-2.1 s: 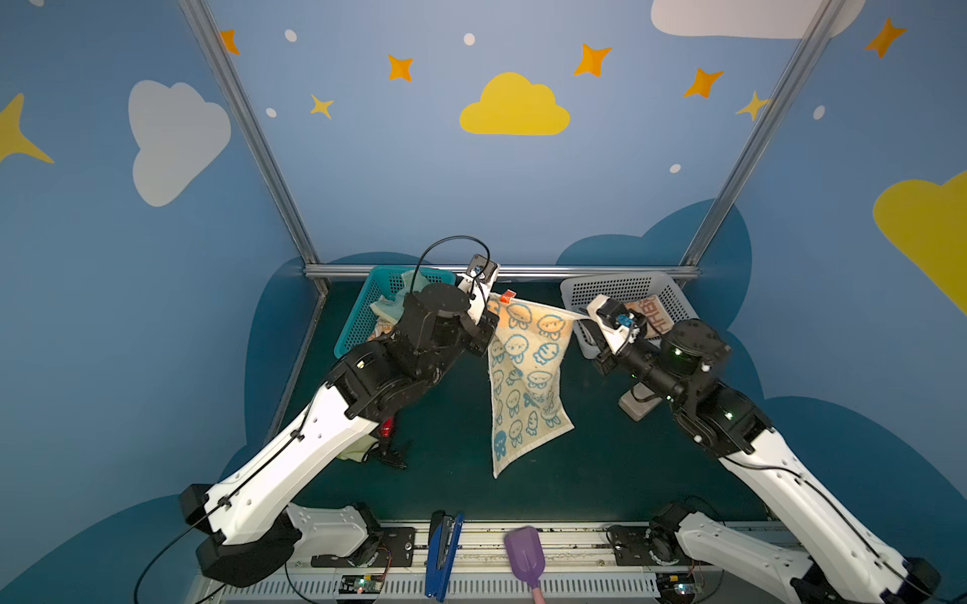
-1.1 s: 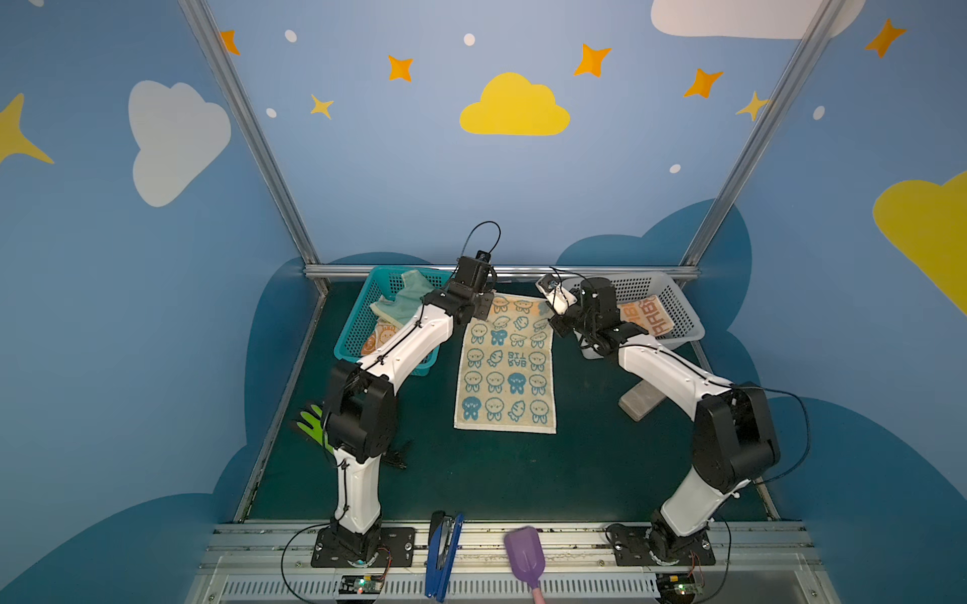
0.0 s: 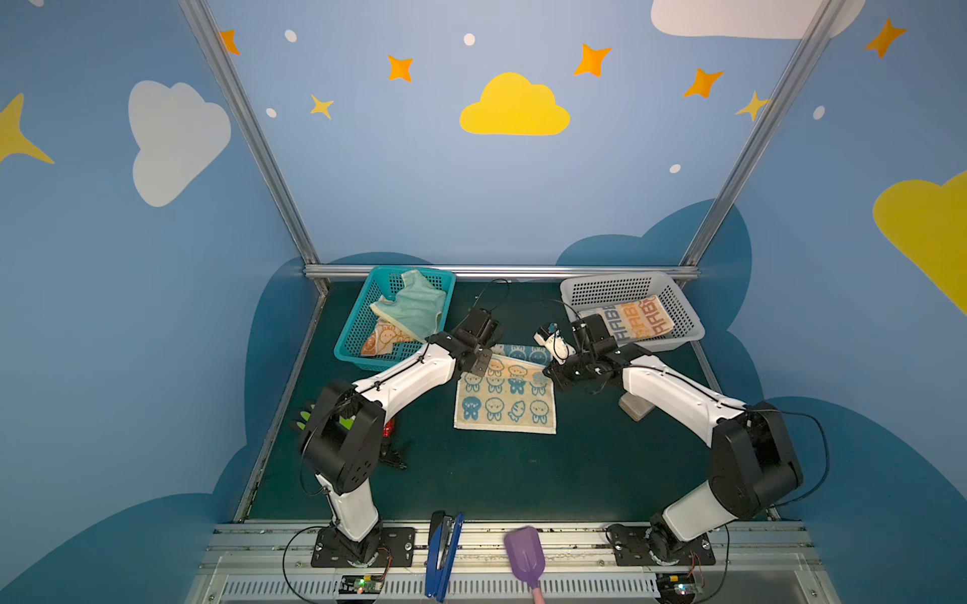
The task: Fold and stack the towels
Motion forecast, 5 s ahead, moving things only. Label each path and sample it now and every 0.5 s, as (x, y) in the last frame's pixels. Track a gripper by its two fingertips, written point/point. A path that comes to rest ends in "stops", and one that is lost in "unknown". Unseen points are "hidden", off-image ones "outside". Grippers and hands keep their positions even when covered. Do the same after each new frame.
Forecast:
robot's left gripper: (471, 353)/(471, 353) (469, 371)/(469, 371) (467, 395)/(469, 395) (449, 405)/(470, 411) (431, 393)/(468, 399) (454, 346)/(488, 357) (455, 338)/(483, 346) (453, 342)/(478, 352) (460, 346)/(478, 353) (475, 352)/(475, 352) (471, 350)/(471, 350)
robot's right gripper: (547, 371)/(547, 371) (547, 391)/(547, 391) (542, 414)/(542, 414) (539, 438)/(550, 433) (544, 418)/(555, 414) (544, 374)/(556, 369) (540, 354)/(550, 348) (546, 357)/(555, 350) (547, 362)/(553, 357) (548, 359)/(549, 359) (547, 353)/(547, 353)

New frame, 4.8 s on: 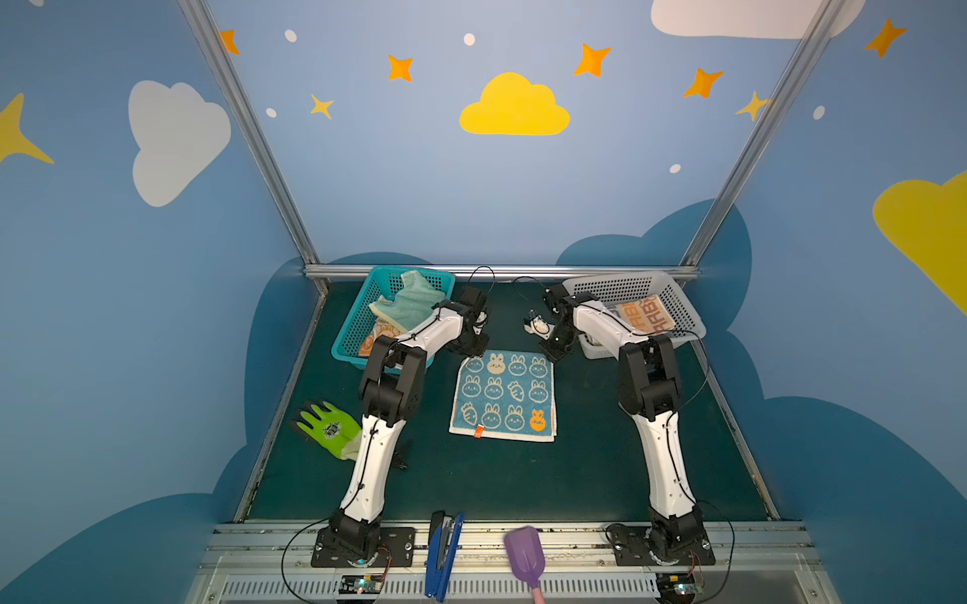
blue and cream rabbit towel: (505, 396) (502, 371) (497, 380) (496, 384) (496, 385) (496, 386) (496, 386) (497, 389) (498, 393) stops
robot's left gripper: (475, 352)/(475, 352) (470, 328)/(470, 328) (465, 345)/(465, 345) (470, 360)/(471, 360) (471, 359)/(471, 359) (471, 360)/(471, 360) (470, 360)/(470, 360) (468, 357)/(468, 357) (463, 385)/(464, 385) (465, 397)/(478, 405) (457, 392)/(478, 402)
robot's right gripper: (548, 359)/(548, 359) (550, 334)/(550, 334) (554, 357)/(554, 357) (553, 372)/(558, 366) (537, 365)/(541, 352) (530, 359)/(532, 350) (531, 357)/(531, 357) (538, 351)/(538, 351) (538, 393)/(538, 393) (542, 406)/(543, 401) (549, 375)/(556, 369)

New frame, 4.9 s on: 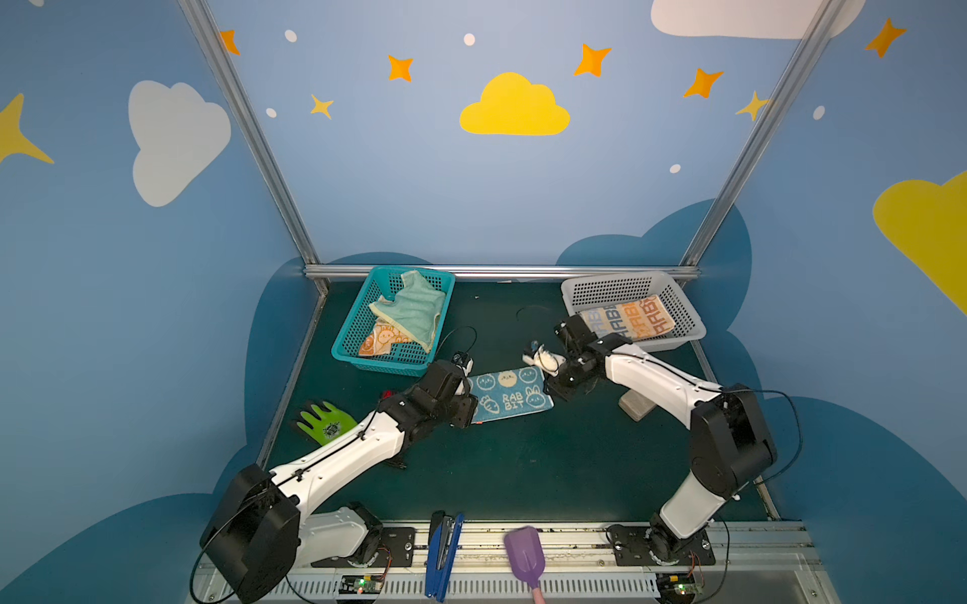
blue and cream rabbit towel: (502, 396) (503, 394) (503, 394) (503, 394) (497, 394) (533, 342) (568, 316) (600, 311) (615, 321) stops
robot's left gripper: (456, 393)/(477, 404) (460, 402)/(481, 409) (454, 411)/(478, 417) (454, 411)/(478, 417) (455, 410)/(480, 416) (458, 406)/(490, 415) (458, 404)/(491, 414) (459, 399)/(492, 410) (458, 397)/(491, 408) (458, 395)/(491, 406) (450, 359)/(486, 369)
robot's right gripper: (547, 392)/(551, 384) (549, 385)/(558, 385) (541, 397)/(554, 397) (530, 392)/(541, 393) (521, 389)/(521, 389) (539, 340)/(539, 340) (597, 293)/(597, 293) (633, 303)/(633, 303) (641, 317)/(641, 317) (633, 313)/(660, 308) (613, 292)/(644, 285)

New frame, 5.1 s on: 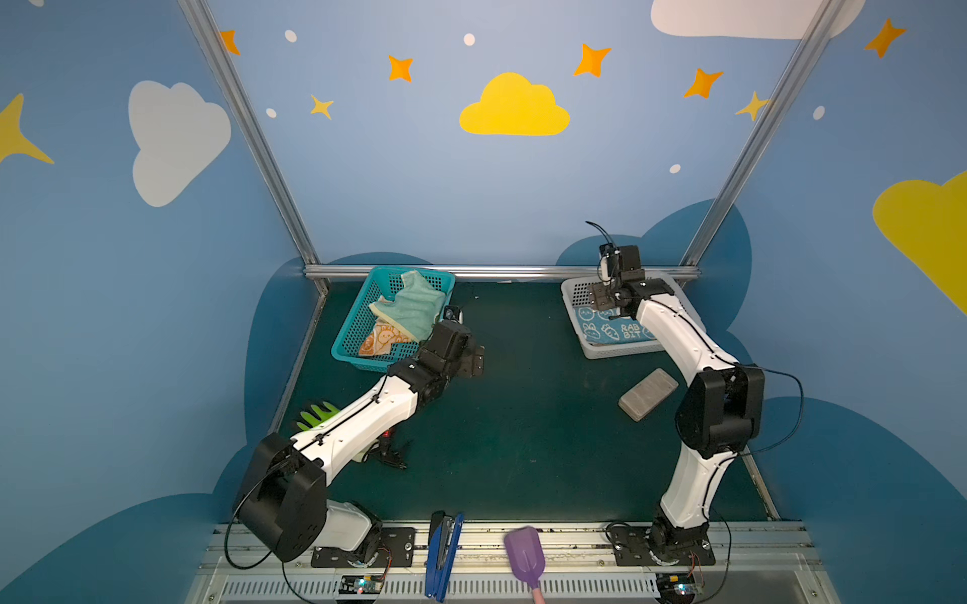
teal and yellow hippo towel: (413, 308) (413, 308) (413, 309) (414, 310) (416, 311) (419, 307) (486, 338) (498, 369) stops
robot's left gripper: (442, 345)/(479, 353) (380, 323)/(415, 317) (383, 315)/(412, 308) (399, 321)/(411, 318) (403, 310)/(404, 310) (419, 279)/(419, 279) (493, 314)/(493, 314) (498, 351)/(500, 351) (489, 369)/(521, 369) (473, 347)/(507, 348) (412, 335)/(449, 329)
robot's right gripper: (600, 294)/(632, 286) (547, 333)/(574, 322) (529, 365)/(554, 352) (526, 371)/(552, 360) (519, 371)/(544, 361) (517, 375)/(542, 364) (535, 373)/(562, 361) (538, 388)/(564, 373) (519, 405)/(541, 388) (481, 407)/(501, 391) (463, 413)/(481, 397)

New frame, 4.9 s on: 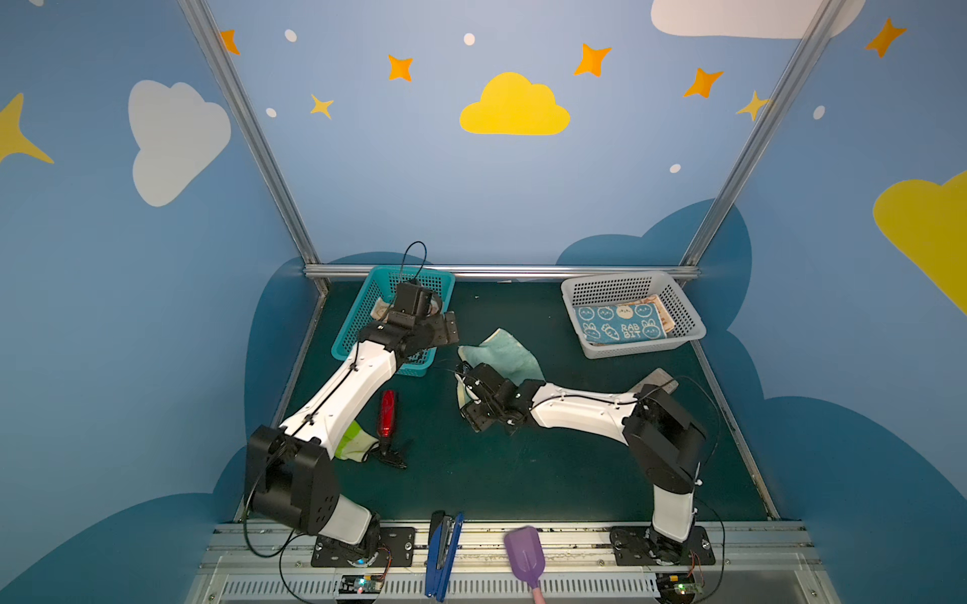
teal and yellow hippo towel: (499, 370) (499, 370) (499, 370) (499, 367) (515, 376) (524, 380) (530, 383) (533, 385) (533, 383) (532, 375) (526, 376)
robot's left gripper: (421, 331)/(458, 327) (402, 342)/(439, 334) (401, 341)/(437, 333) (404, 343)/(440, 335) (439, 338)/(474, 345) (475, 366)/(497, 394) (490, 379)/(501, 411) (495, 386)/(498, 395) (496, 385)/(496, 385) (491, 316)/(491, 316) (486, 310)/(486, 310)
robot's right gripper: (466, 413)/(486, 397) (457, 416)/(472, 403) (466, 408)/(467, 407) (486, 395)/(487, 394) (543, 392)/(543, 392) (567, 384)/(567, 384) (567, 383)/(567, 383) (567, 383)/(567, 383) (567, 377)/(568, 377) (571, 331)/(571, 331) (586, 312)/(586, 311)

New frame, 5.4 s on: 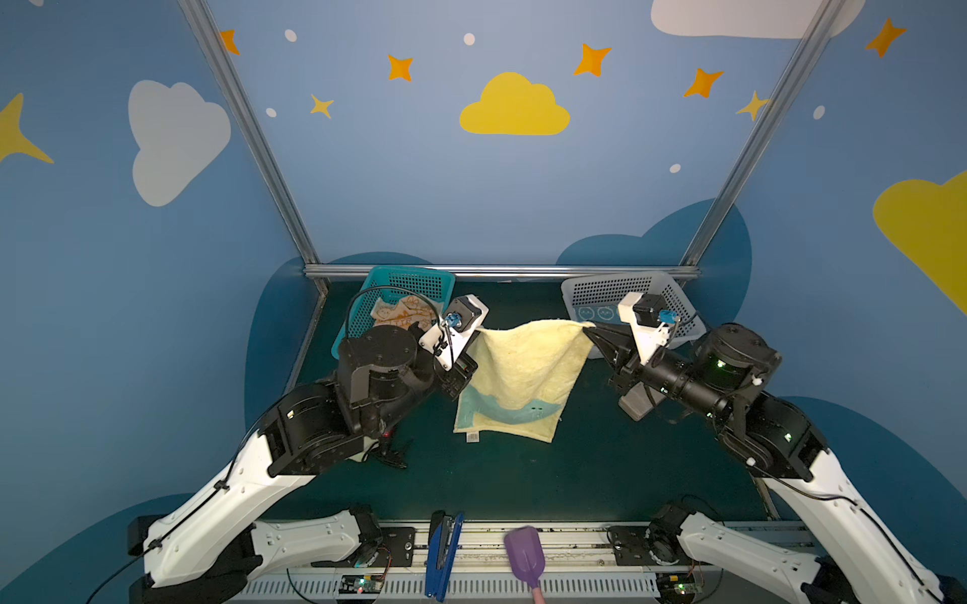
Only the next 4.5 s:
teal and yellow hippo towel: (521, 377) (526, 386) (522, 379) (521, 376) (520, 385) (520, 400) (520, 407) (522, 410) stops
robot's left gripper: (479, 326)/(479, 326) (480, 334)/(480, 334) (480, 296)/(480, 296) (490, 301)/(490, 301) (487, 314)/(487, 314) (484, 347)/(484, 347) (488, 375)/(488, 375) (485, 397)/(485, 397) (482, 409)/(484, 411) (471, 413)/(486, 428)
robot's right gripper: (586, 326)/(587, 326) (585, 323)/(585, 323) (576, 305)/(576, 305) (564, 307)/(564, 307) (562, 316)/(562, 315) (564, 363)/(564, 363) (563, 403)/(563, 403) (561, 425)/(561, 425) (557, 438)/(558, 438) (554, 455)/(563, 453)

